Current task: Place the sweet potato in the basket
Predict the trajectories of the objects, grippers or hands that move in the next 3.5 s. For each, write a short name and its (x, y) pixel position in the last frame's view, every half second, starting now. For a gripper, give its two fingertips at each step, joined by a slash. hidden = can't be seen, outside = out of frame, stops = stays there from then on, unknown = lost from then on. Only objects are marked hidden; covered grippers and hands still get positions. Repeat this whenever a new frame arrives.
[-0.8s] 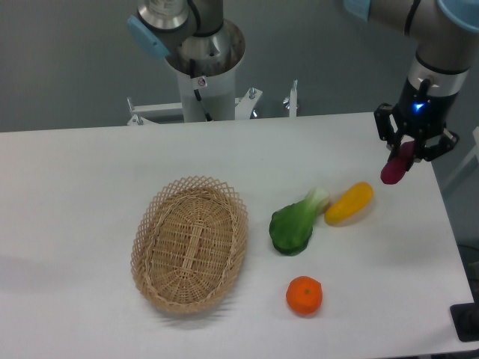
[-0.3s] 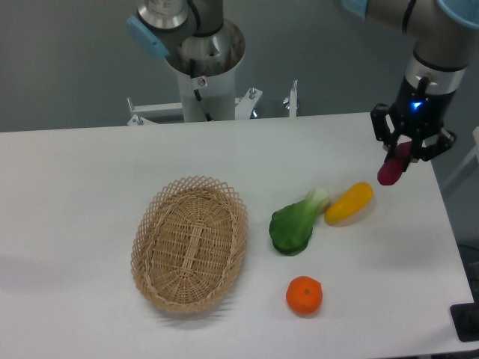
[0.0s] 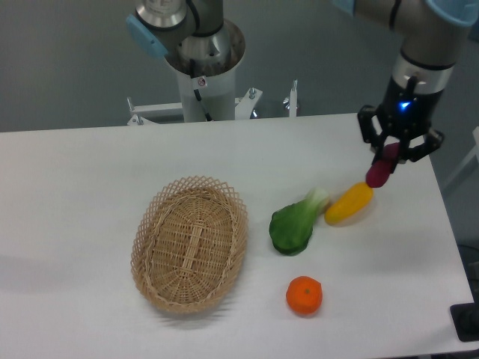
purple sweet potato: (382, 165) (302, 202) (227, 231) (186, 244) (174, 246) (172, 243) stops
gripper: (391, 167)/(378, 162) (320, 203)/(307, 199) (227, 231)/(215, 228) (191, 249)/(180, 246) (181, 241)/(171, 238) (196, 247)/(159, 235) (258, 257)/(212, 250) (336, 222)/(288, 209)

